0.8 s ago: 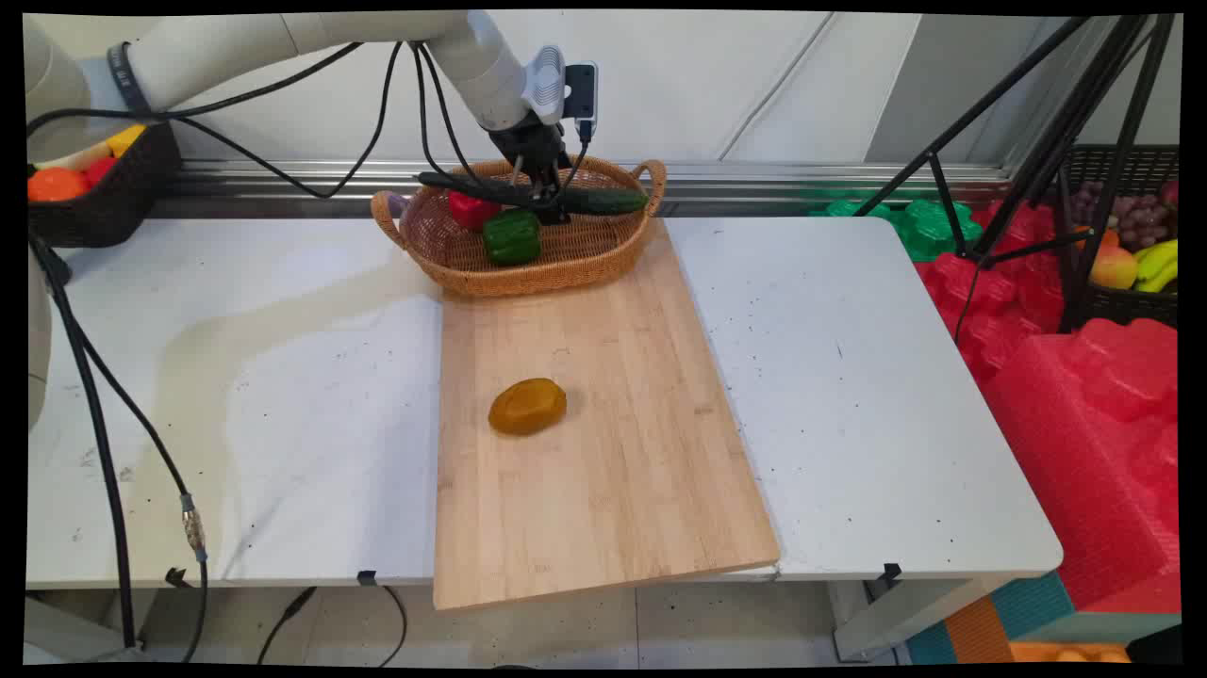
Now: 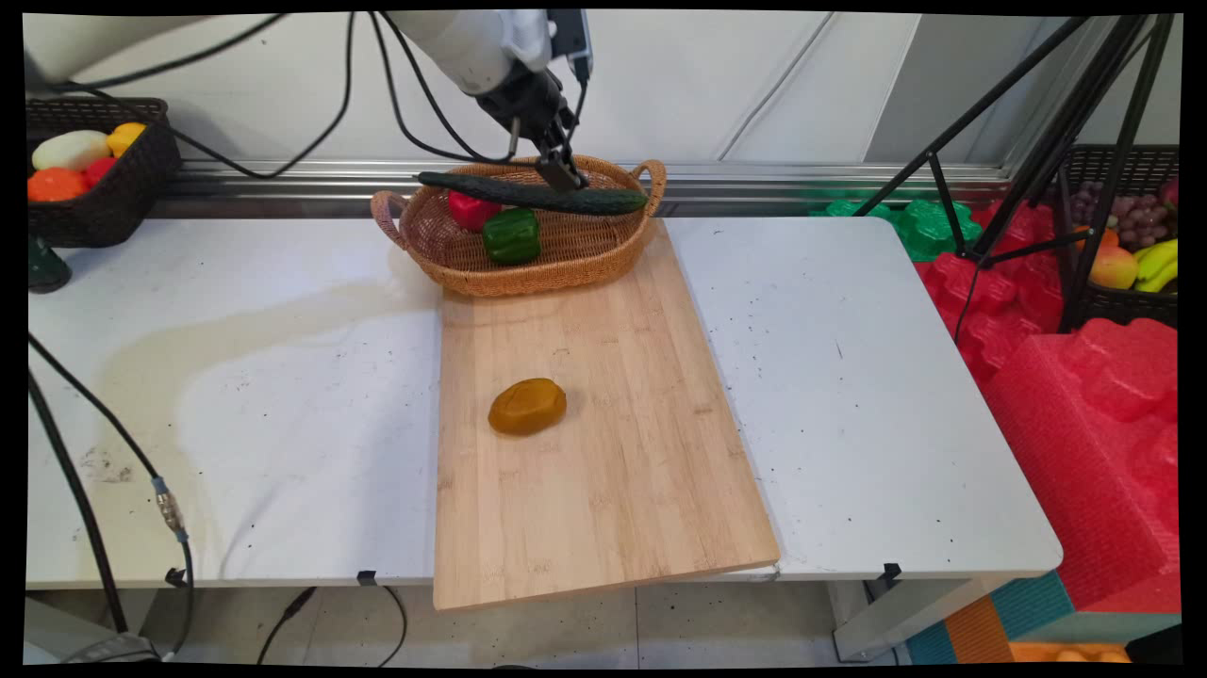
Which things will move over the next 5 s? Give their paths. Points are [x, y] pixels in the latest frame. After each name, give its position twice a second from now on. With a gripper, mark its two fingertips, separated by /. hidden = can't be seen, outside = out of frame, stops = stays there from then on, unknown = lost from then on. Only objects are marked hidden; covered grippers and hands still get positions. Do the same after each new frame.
black robot gripper: [579, 188]/[566, 143] [551, 204]/[537, 149] [524, 221]/[508, 155] [495, 241]/[479, 167] [456, 282]/[444, 199] [448, 323]/[436, 239] [481, 358]/[467, 277] [517, 389]/[500, 312] [526, 411]/[511, 340] [535, 434]/[522, 367] [539, 423]/[528, 381]

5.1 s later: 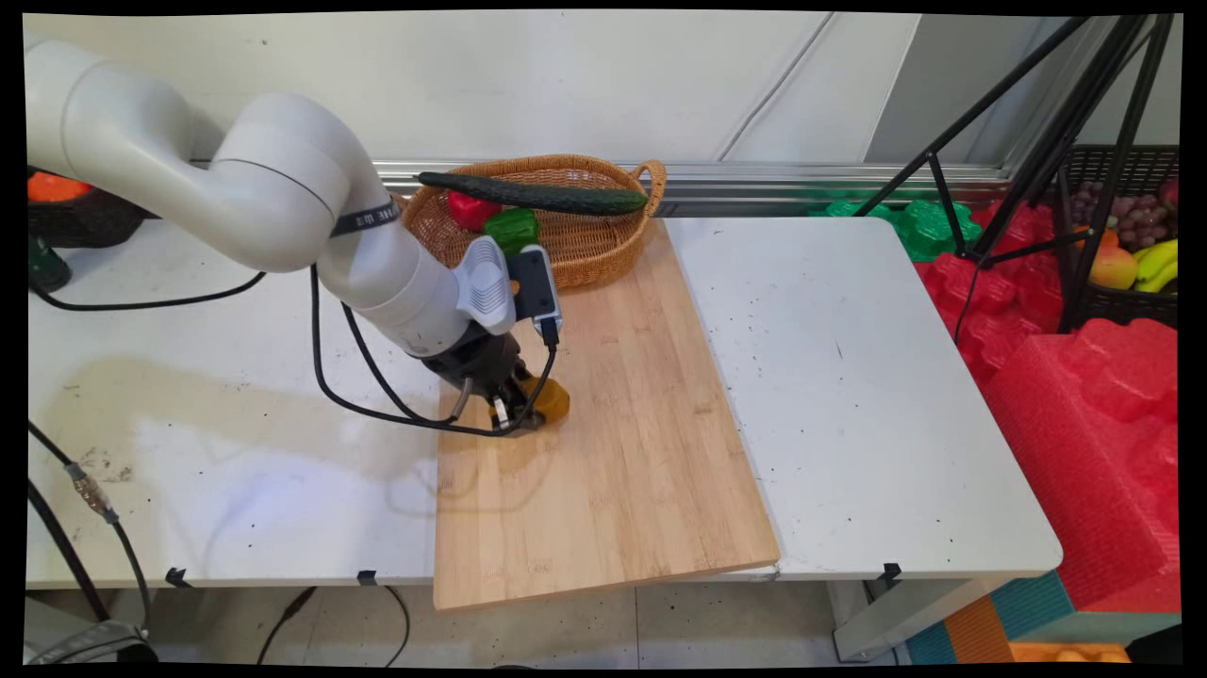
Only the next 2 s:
yellow-brown potato: [532, 403] [548, 338] [565, 216] [580, 159] [589, 180]
black robot gripper: [539, 422]/[528, 382] [557, 353]/[544, 317] [577, 230]/[564, 195] [592, 173]/[579, 141] [598, 194]/[585, 162]

